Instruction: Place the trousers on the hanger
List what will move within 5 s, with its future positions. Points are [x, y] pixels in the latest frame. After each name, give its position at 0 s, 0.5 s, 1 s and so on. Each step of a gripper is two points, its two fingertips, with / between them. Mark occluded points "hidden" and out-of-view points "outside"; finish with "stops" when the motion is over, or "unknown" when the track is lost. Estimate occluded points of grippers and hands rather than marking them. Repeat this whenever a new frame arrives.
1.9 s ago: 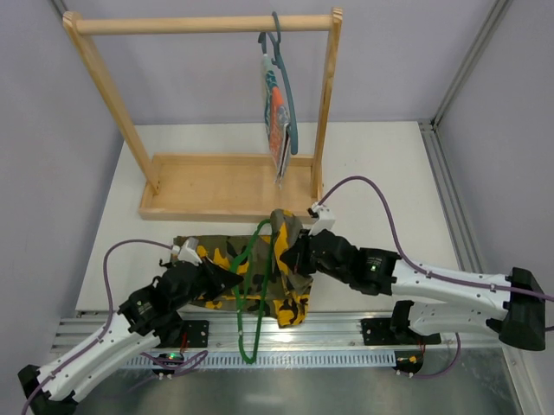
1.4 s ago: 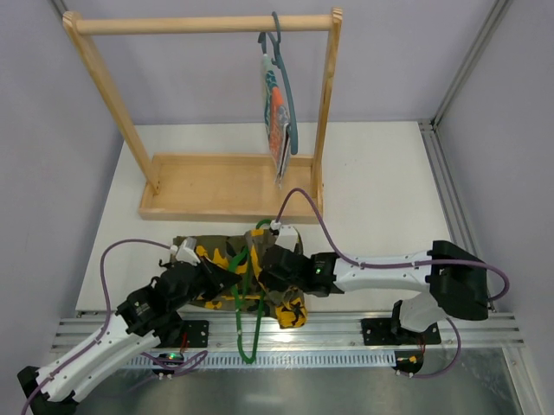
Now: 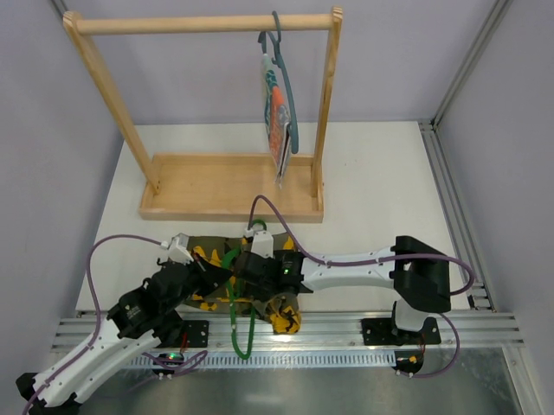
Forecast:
green hanger: [243, 288] [246, 287] [249, 286] [251, 285] [253, 283] [254, 283] [252, 284] [251, 284] [254, 284] [260, 284] [265, 284]
robot's left gripper: [232, 272]/[232, 272] [232, 271]/[232, 271] [233, 271]/[233, 271] [241, 270]/[241, 270] [241, 270]/[241, 270] [241, 269]/[241, 269] [241, 270]/[241, 270] [248, 270]/[249, 270] [248, 266]/[251, 266] [258, 264]/[261, 264] [269, 265]/[272, 265]
robot's right gripper: [247, 288]/[251, 287] [242, 281]/[253, 278] [276, 285]/[280, 284] [255, 300]/[260, 298] [256, 292]/[262, 291] [279, 253]/[285, 253] [267, 262]/[272, 262] [262, 262]/[268, 262] [265, 268]/[276, 266] [257, 298]/[275, 290] [246, 288]/[269, 284]

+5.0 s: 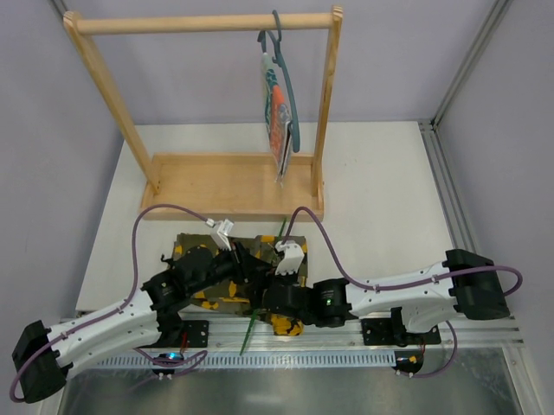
camouflage trousers: [243, 278] [243, 278] [243, 278] [243, 278] [241, 277] [240, 276] [244, 276] [247, 276] [252, 276] [259, 277] [265, 278]
green hanger: [265, 284] [271, 286] [276, 288] [279, 288] [289, 286] [301, 286] [309, 287] [311, 286] [315, 286] [322, 286] [328, 286]
robot's left gripper: [269, 265]/[272, 265] [244, 259]/[254, 257] [248, 279]/[265, 275] [262, 280]/[272, 276] [262, 267]/[262, 267] [234, 273]/[234, 273] [249, 274]/[249, 273] [256, 263]/[256, 263] [221, 269]/[221, 269] [235, 276]/[235, 276] [237, 266]/[237, 266]
robot's right gripper: [248, 288]/[270, 284] [268, 286]/[270, 286] [276, 288]/[278, 288] [280, 289]/[282, 289] [296, 287]/[297, 287] [304, 286]/[305, 286] [327, 281]/[328, 281] [325, 280]/[326, 280] [321, 282]/[322, 282] [341, 280]/[342, 281] [340, 281]/[340, 281]

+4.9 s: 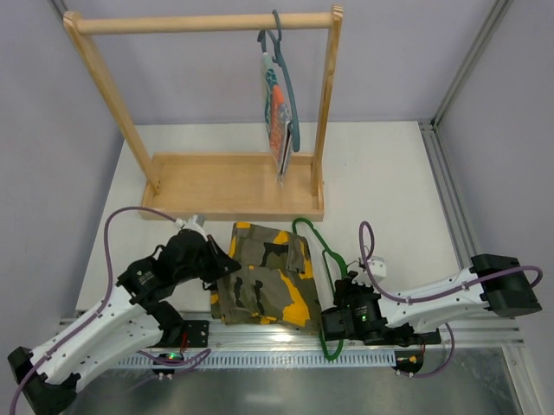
camouflage trousers: [265, 278] [266, 284] [276, 285] [279, 284] stops
robot's left gripper: [238, 265]/[239, 265] [224, 281]/[224, 281] [223, 290]/[228, 287] [249, 256]/[252, 255] [248, 291]/[253, 289] [249, 291]/[254, 290] [248, 292]/[252, 290] [247, 294]/[251, 292] [261, 290]/[263, 290] [258, 312]/[261, 311] [250, 251]/[250, 251]
robot's right gripper: [340, 281]/[341, 281] [341, 281]/[342, 281] [349, 277]/[350, 277] [349, 277]/[350, 277] [337, 280]/[344, 281] [331, 281]/[341, 280] [339, 270]/[339, 271] stops

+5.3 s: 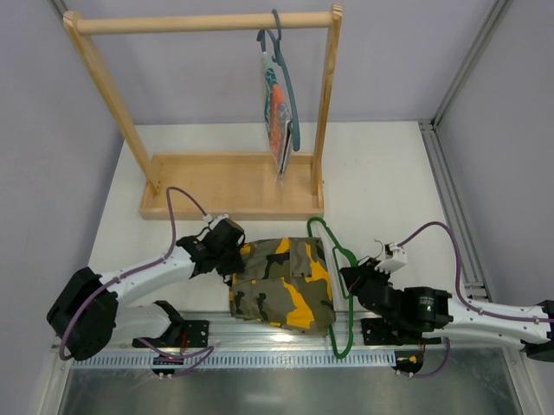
camouflage trousers: [281, 284] [285, 277] [278, 269] [271, 262] [247, 226] [223, 170] [235, 169] [241, 169] [255, 173] [251, 177] [215, 158]
green hanger: [339, 285] [336, 273] [314, 263] [292, 253] [257, 217] [232, 162] [237, 163] [243, 163] [254, 165] [239, 160] [207, 139]
robot's left gripper: [243, 268]/[243, 268] [240, 268]/[240, 268] [258, 223]/[263, 221] [243, 199]/[254, 195] [199, 216]/[219, 211] [193, 221]/[214, 220] [247, 193]/[263, 196] [261, 192]/[261, 192] [264, 188]/[264, 188] [251, 179]/[251, 178] [220, 150]/[220, 149]
robot's right gripper: [343, 270]/[343, 270] [342, 251]/[342, 251] [327, 229]/[327, 229] [288, 229]/[288, 229] [241, 191]/[242, 190] [221, 132]/[222, 132] [231, 136]/[232, 136] [242, 136]/[243, 136] [251, 130]/[258, 130] [286, 130]/[297, 130] [333, 153]/[356, 154]

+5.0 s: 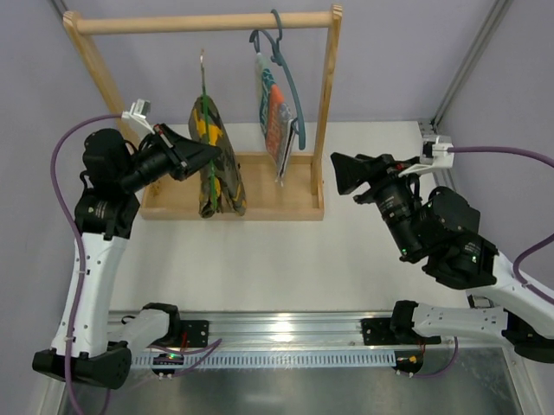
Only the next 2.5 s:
camouflage trousers: [216, 160] [198, 129] [194, 126] [186, 142] [186, 143] [185, 134]
green hanger: [209, 141] [187, 105] [177, 97] [170, 113] [166, 114] [161, 108]
robot's left gripper: [220, 149]/[220, 149] [199, 116]/[199, 115] [187, 95]/[187, 94] [180, 104]/[180, 100] [159, 125]/[172, 109] [200, 205]/[222, 201]
robot's right gripper: [333, 153]/[356, 154] [363, 185]/[389, 189] [390, 195]/[412, 202] [389, 197]/[411, 204] [380, 201]/[409, 208] [367, 219]/[396, 221]

